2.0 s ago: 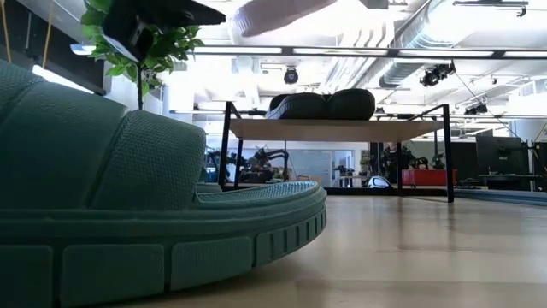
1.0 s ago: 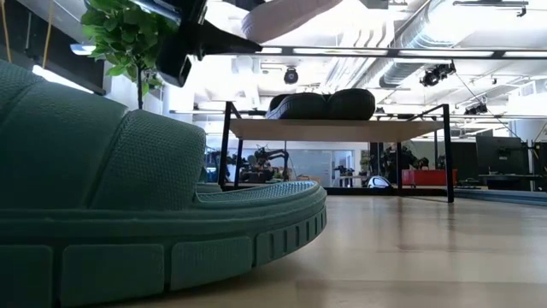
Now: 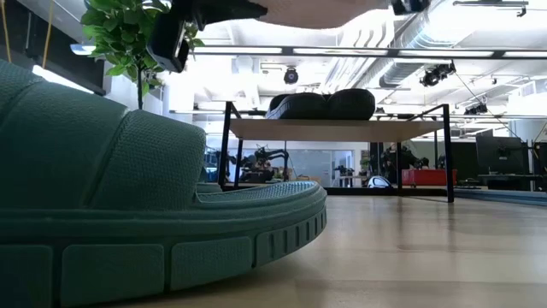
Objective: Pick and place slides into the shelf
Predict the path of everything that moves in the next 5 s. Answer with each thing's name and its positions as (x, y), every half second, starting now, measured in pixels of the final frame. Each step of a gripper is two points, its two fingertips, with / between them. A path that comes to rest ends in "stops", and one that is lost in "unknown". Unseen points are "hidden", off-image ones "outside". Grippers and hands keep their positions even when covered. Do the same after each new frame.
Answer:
pink slide sandal: (318, 0) (313, 13) (333, 35) (375, 93) (399, 136) (405, 150) (407, 155) (407, 159) (408, 178) (417, 177) (418, 183)
robot's left gripper: outside/(272, 6) outside/(266, 5) (285, 23)/(282, 30) (366, 65)/(364, 70) (393, 123)/(393, 128) (403, 142)/(403, 148) (399, 144)/(398, 148) (400, 141)/(401, 145) (399, 169)/(399, 173) (416, 163)/(416, 176) (412, 162)/(416, 187)
robot's right gripper: outside outside/(390, 11) outside outside outside outside outside outside outside outside outside

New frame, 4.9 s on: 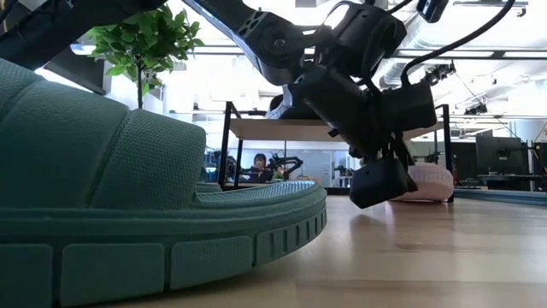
pink slide sandal: (417, 182) (421, 187) (421, 187) (421, 187) (421, 187) (421, 187) (417, 186) (408, 185) stops
robot's left gripper: (412, 163)/(414, 186) (409, 166)/(411, 197) (417, 138)/(414, 151) (350, 41)/(340, 38) outside outside outside outside outside outside outside
robot's right gripper: outside outside (462, 8)/(461, 11) (479, 88)/(479, 88) (466, 156)/(466, 156) (440, 187)/(440, 187) (439, 193)/(439, 193) (430, 189)/(430, 189) (431, 187)/(431, 187) (417, 95)/(417, 95) (403, 31)/(403, 31)

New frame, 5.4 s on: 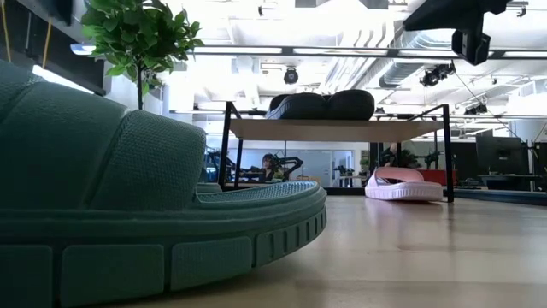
pink slide sandal: hidden hidden hidden hidden hidden (193, 17) (278, 63) (316, 155) (318, 178) (336, 183) (352, 187)
robot's left gripper: (67, 23)/(65, 22) outside outside (35, 161)/outside (40, 86)/(37, 87) outside (304, 89)/(304, 89) (322, 148)/(322, 148) (330, 167)/(330, 167) (351, 167)/(352, 173) (341, 153)/(340, 163)
robot's right gripper: (404, 27)/(404, 27) (405, 26)/(405, 26) (403, 30)/(403, 30) (400, 41)/(400, 41) (400, 41)/(400, 41) outside outside (481, 70)/(481, 70) (451, 184)/(451, 184) (430, 191)/(430, 191) (432, 192)/(432, 192)

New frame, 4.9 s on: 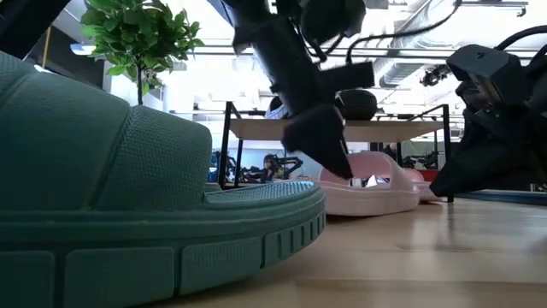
pink slide sandal: (352, 187) (352, 187) (346, 187) (345, 187) (358, 187) (368, 186) (368, 186) (370, 186) (372, 186) (376, 186) (379, 187)
robot's left gripper: (348, 163)/(349, 175) (272, 125)/(257, 121) (253, 164)/(238, 162) (287, 195)/(283, 196) (319, 192)/(318, 193) (319, 189)/(318, 189) (323, 184)/(323, 184) (303, 184)/(303, 184) (326, 189)/(325, 189) (345, 181)/(344, 181) (322, 141)/(322, 140)
robot's right gripper: (433, 192)/(433, 192) (414, 197)/(414, 197) (395, 196)/(395, 196) (387, 194)/(387, 194) (430, 95)/(430, 96) (487, 33)/(487, 33) (473, 89)/(453, 102) (414, 162)/(399, 154) (391, 188)/(382, 175) (390, 195)/(382, 182) (402, 208)/(399, 200)

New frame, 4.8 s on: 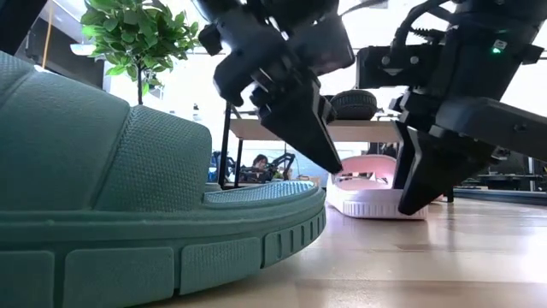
pink slide sandal: (375, 188) (385, 185) (375, 185) (364, 184) (353, 184) (353, 184) (350, 184) (355, 184) (360, 184) stops
robot's left gripper: (337, 167)/(336, 166) (289, 95)/(289, 94) (273, 77)/(273, 77) (270, 80)/(270, 80) (269, 81)/(269, 81) (274, 80)/(274, 80) (275, 80)/(275, 80) stops
robot's right gripper: (408, 213)/(402, 202) (402, 191)/(402, 190) (386, 131)/(386, 131) (356, 170)/(356, 170) (365, 191)/(365, 191) (359, 196)/(359, 196) (355, 194)/(355, 194) (372, 193)/(372, 193) (379, 194)/(379, 193) (383, 199)/(382, 190) (391, 182)/(391, 171)

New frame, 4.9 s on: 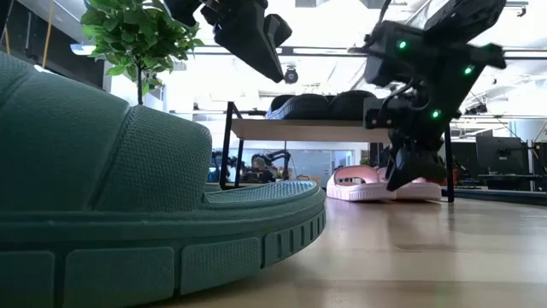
robot's left gripper: (279, 77)/(278, 77) (271, 97)/(270, 97) (305, 121)/(305, 121) (293, 152)/(293, 152) (286, 157)/(286, 157) (277, 163)/(277, 163) (277, 163)/(277, 163) (276, 163)/(276, 164) (239, 161)/(239, 161) (102, 58)/(101, 58) (146, 102)/(146, 102)
robot's right gripper: (389, 188)/(388, 177) (419, 143)/(422, 141) (441, 128)/(442, 131) (386, 172)/(386, 172) (346, 187)/(346, 187) (344, 188)/(344, 188) (350, 187)/(350, 187) (349, 186)/(349, 186) (345, 174)/(345, 174) (358, 113)/(358, 113) (360, 110)/(360, 110)

